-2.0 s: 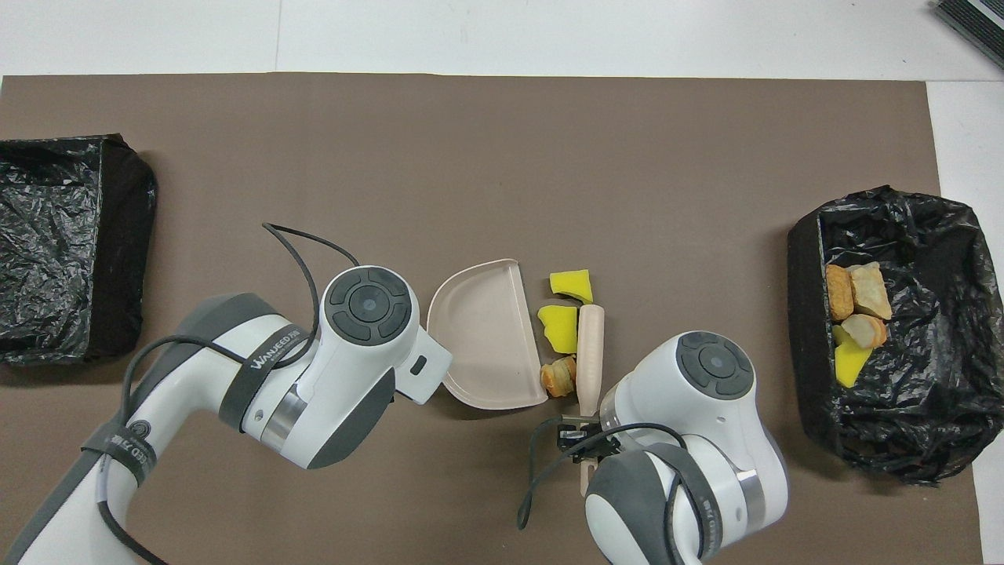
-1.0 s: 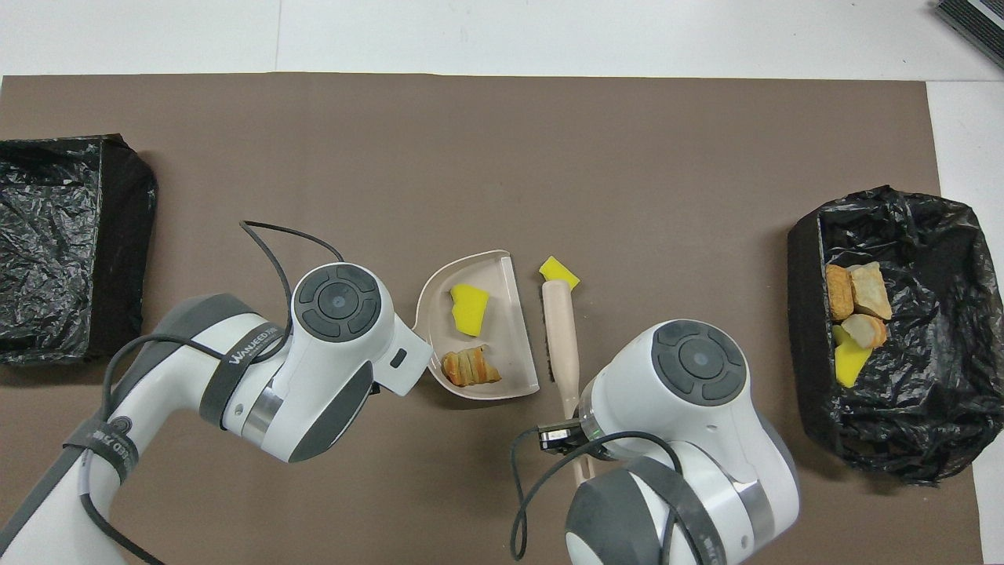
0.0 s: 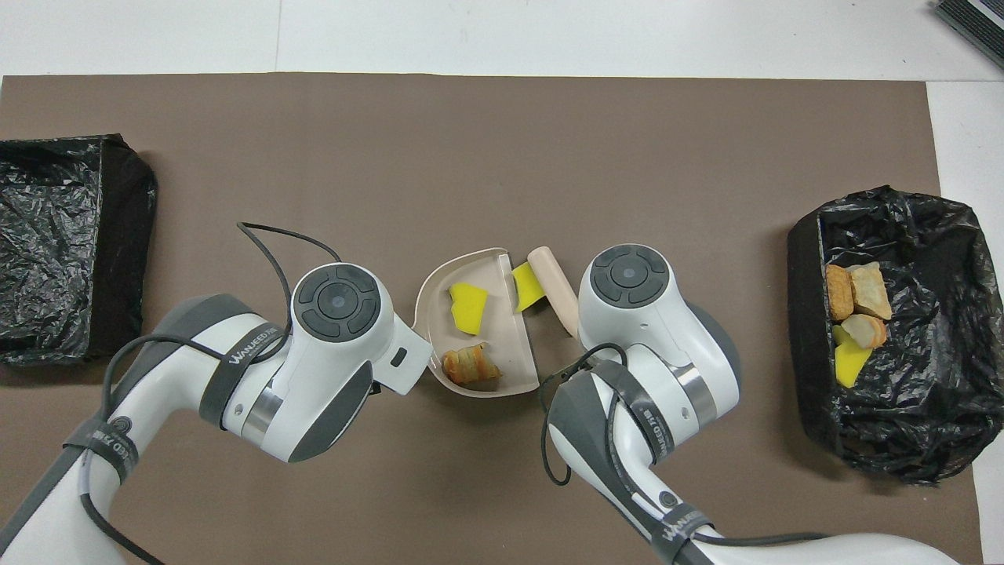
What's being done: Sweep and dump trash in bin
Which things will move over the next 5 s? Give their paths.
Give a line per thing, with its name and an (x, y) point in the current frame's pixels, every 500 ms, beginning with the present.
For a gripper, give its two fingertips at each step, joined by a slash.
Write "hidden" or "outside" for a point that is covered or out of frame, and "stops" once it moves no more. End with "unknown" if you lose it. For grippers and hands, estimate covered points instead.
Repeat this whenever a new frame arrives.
beige dustpan: (466, 328) (464, 328) (449, 318) (397, 292) (310, 277) (207, 254) (78, 253) (9, 260) (3, 214) hidden hidden
beige hand brush: (584, 326) (547, 339) (549, 337) (605, 341) (512, 397) (473, 422) (467, 420) stops
larger yellow sponge piece: (467, 308) (461, 311) (439, 309) (385, 285) (292, 272) (187, 249) (61, 243) hidden (6, 240) stops
smaller yellow sponge piece: (527, 286) (495, 306) (475, 309) (423, 285) (334, 271) (233, 248) (96, 250) hidden (33, 262) (29, 255) (27, 251)
striped croissant piece: (469, 366) (469, 364) (456, 355) (403, 334) (320, 326) (221, 306) (85, 304) hidden (19, 301) (25, 298) (28, 297)
left gripper: (381, 344)/(386, 359) (380, 344)/(384, 359) (360, 333)/(365, 349) (296, 303)/(300, 319) (187, 288)/(190, 310) (72, 263)/(75, 286) outside outside outside outside outside
right gripper: (598, 370)/(613, 361) (559, 383)/(575, 375) (553, 386)/(570, 381) (606, 398)/(625, 395) (507, 449)/(524, 448) (465, 470)/(482, 470) (459, 467)/(476, 467) (454, 455)/(479, 455) (524, 367)/(552, 367) (658, 283)/(688, 283) (796, 253)/(829, 253)

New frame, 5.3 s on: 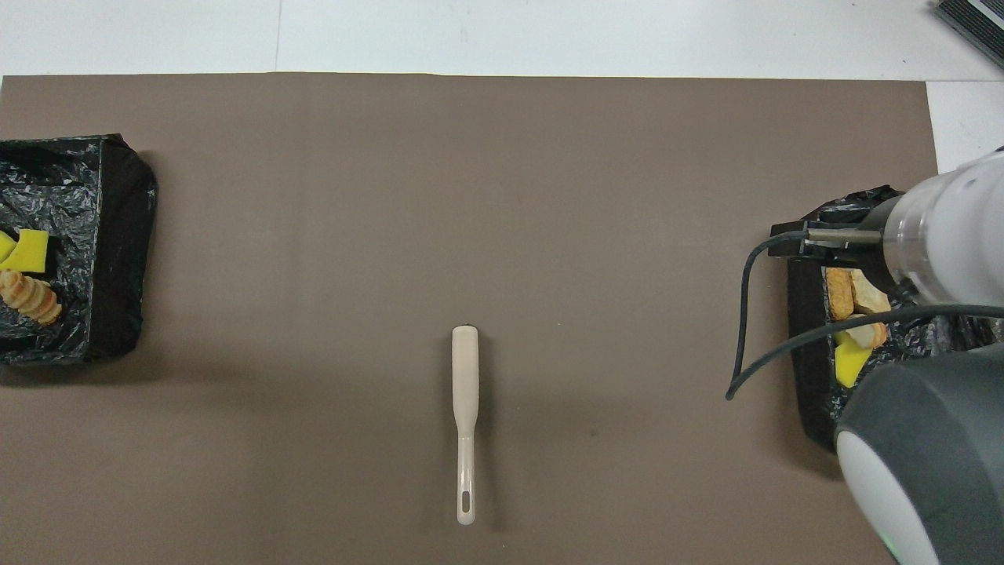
beige dustpan: hidden hidden (133, 220) (273, 179) (394, 178) (428, 184) (466, 197) (477, 203) stops
left gripper: outside outside outside (178, 249)/(192, 264) (336, 267)/(353, 275) (378, 273)/(395, 281) (437, 283)/(454, 288) (404, 240)/(411, 255) (286, 210)/(283, 235) (190, 224)/(186, 251) (149, 240)/(145, 266)

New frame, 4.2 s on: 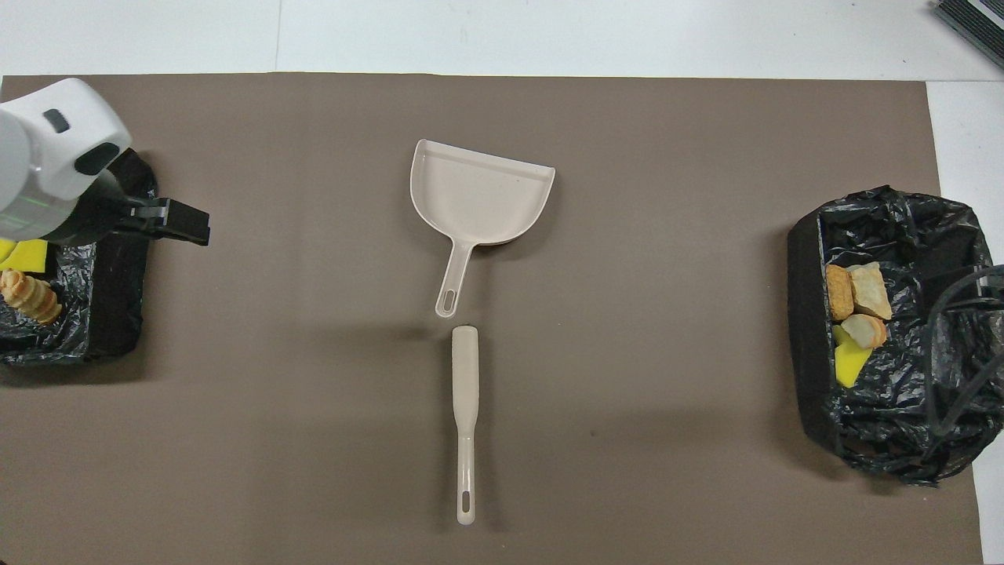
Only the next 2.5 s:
left gripper: (210, 217)/(207, 243) (170, 232)/(166, 259) (129, 247)/(124, 274) (124, 262)/(120, 289) (120, 273)/(116, 299) (116, 275)/(111, 301)

